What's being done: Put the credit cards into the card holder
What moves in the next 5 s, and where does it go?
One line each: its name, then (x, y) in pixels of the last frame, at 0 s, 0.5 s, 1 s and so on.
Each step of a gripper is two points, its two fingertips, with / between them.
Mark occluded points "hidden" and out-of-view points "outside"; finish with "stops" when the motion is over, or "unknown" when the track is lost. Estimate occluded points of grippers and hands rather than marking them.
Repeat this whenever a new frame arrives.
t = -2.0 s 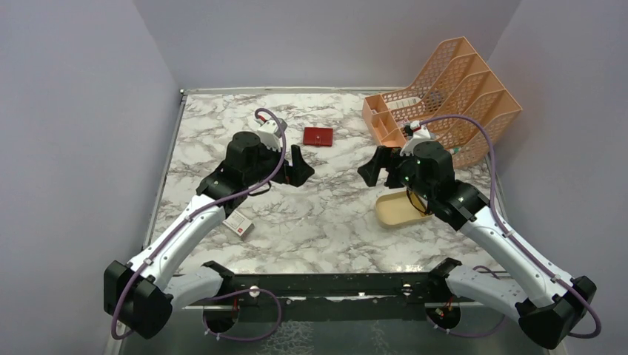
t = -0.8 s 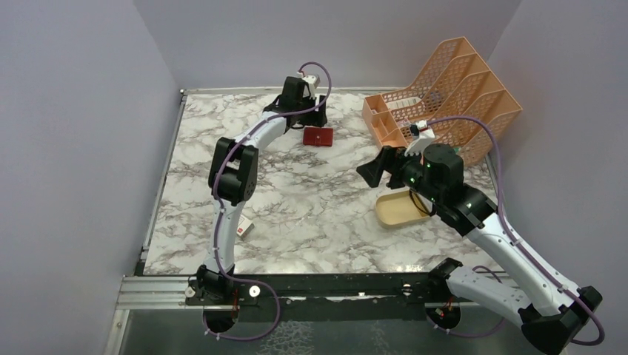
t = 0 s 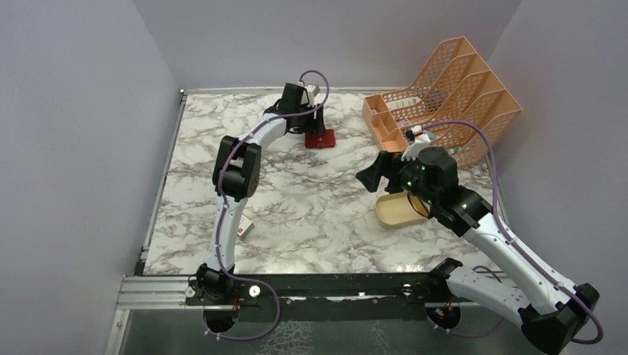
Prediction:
red card holder: (320, 138) (322, 144) (320, 148) (318, 152) (319, 167) (324, 191) (325, 197) stops
robot's left gripper: (311, 130)/(323, 131) (309, 145)/(318, 145) (304, 152)/(312, 152) (309, 151)/(309, 151) (310, 184)/(310, 184) (311, 207)/(314, 206) (302, 194)/(309, 191) (276, 168)/(293, 170) (265, 166)/(284, 169) stops
robot's right gripper: (358, 173)/(382, 171) (360, 174)/(384, 171) (359, 177)/(383, 175) (359, 177)/(383, 176) (357, 181)/(378, 181) (351, 191)/(363, 192) (330, 200)/(339, 200) (323, 196)/(332, 196) (325, 195)/(333, 195) (327, 198)/(333, 198) (331, 198)/(332, 198)

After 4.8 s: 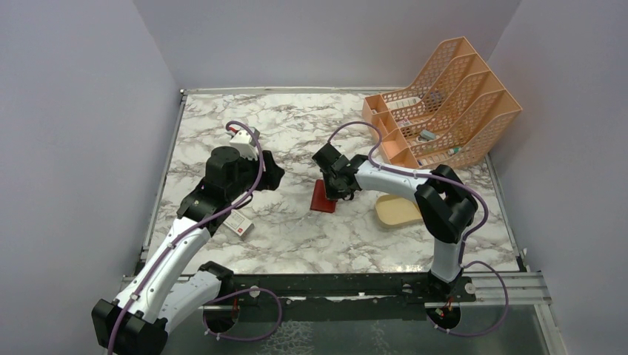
red card holder: (325, 196) (325, 196) (326, 197) (326, 200) (326, 201) (327, 202) (328, 204) (325, 205) (318, 203) stops
robot's left gripper: (264, 167)/(282, 170) (264, 168)/(282, 170) (264, 168)/(282, 170) (264, 168)/(282, 170) (264, 169)/(282, 171) (264, 169)/(282, 171) (265, 170)/(283, 172) (287, 203)/(300, 200) (304, 207)/(315, 203) (313, 204)/(314, 203) (310, 207)/(312, 206)

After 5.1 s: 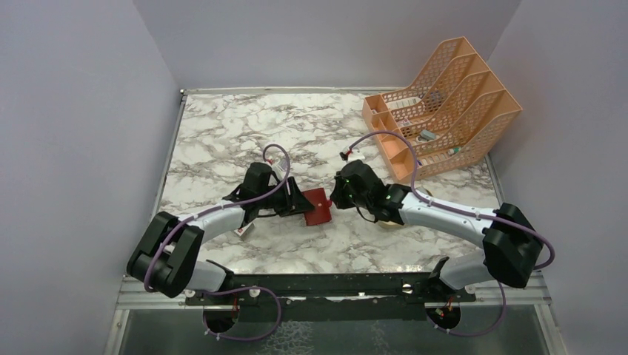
red card holder: (316, 207) (320, 209) (315, 208) (318, 208) (324, 209) stops
robot's left gripper: (306, 209)/(313, 206) (293, 196)/(308, 192) (295, 199)/(308, 196) (299, 207)/(306, 205) (300, 210)/(307, 209) (300, 210)/(309, 207) (303, 204)/(314, 200) (311, 196)/(323, 192) (310, 200)/(322, 196) stops
robot's right gripper: (332, 196)/(333, 196) (328, 195)/(329, 195) (323, 190)/(324, 190) (348, 200)/(349, 200) (360, 206)/(361, 206) stops

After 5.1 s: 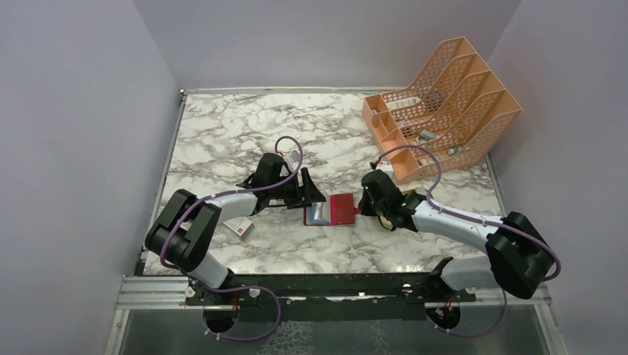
robot's left gripper: (313, 203)/(325, 199) (315, 204)/(327, 200) (320, 204)/(327, 201) (335, 203)/(337, 202) (338, 207)/(346, 205) (338, 205)/(343, 204) (328, 201)/(334, 200) (323, 206)/(333, 205) (323, 212)/(332, 211) stops
robot's right gripper: (360, 204)/(361, 204) (359, 204)/(360, 204) (358, 204)/(359, 204) (352, 202)/(360, 202) (357, 189)/(367, 189) (358, 187)/(368, 187) (382, 166)/(393, 165) (401, 175)/(414, 170) (411, 197)/(423, 190) (420, 198)/(431, 191) (422, 195)/(429, 191)

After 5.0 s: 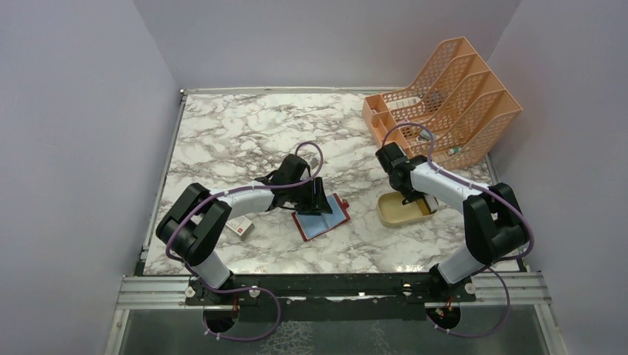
robot's left gripper: (322, 213)/(331, 211) (322, 213)/(331, 211) (321, 213)/(330, 212) (312, 209)/(322, 208) (306, 212)/(316, 211) stops
robot's right gripper: (422, 195)/(429, 191) (422, 192)/(425, 191) (414, 188)/(415, 188) (402, 184)/(406, 182) (396, 191)/(407, 186) (401, 193)/(413, 188) (414, 192)/(430, 184) (424, 196)/(437, 188) (428, 193)/(433, 189) (428, 192)/(429, 191) (420, 189)/(421, 189)

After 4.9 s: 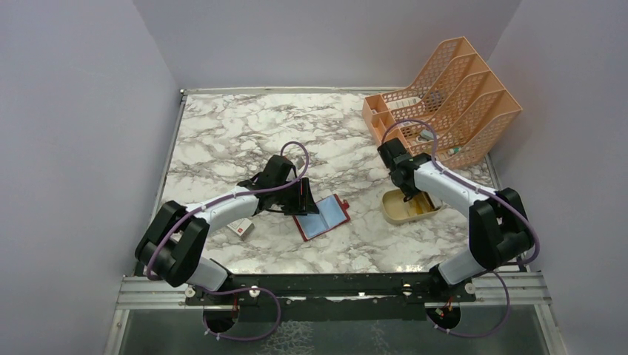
gold credit card: (416, 202) (413, 199) (404, 188) (391, 183) (363, 181) (342, 198) (332, 208) (331, 211) stops
robot's left gripper: (308, 213)/(318, 211) (308, 213)/(318, 211) (308, 213)/(319, 211) (310, 211)/(319, 210) (304, 208)/(309, 207) (297, 215)/(300, 214) (299, 205)/(302, 205) (295, 214)/(298, 213) stops
robot's right gripper: (422, 190)/(422, 189) (413, 188)/(414, 187) (404, 181)/(405, 181) (392, 172)/(393, 172) (360, 173)/(361, 173) (344, 189)/(344, 188) (333, 197)/(334, 197) (334, 201)/(334, 201) stops

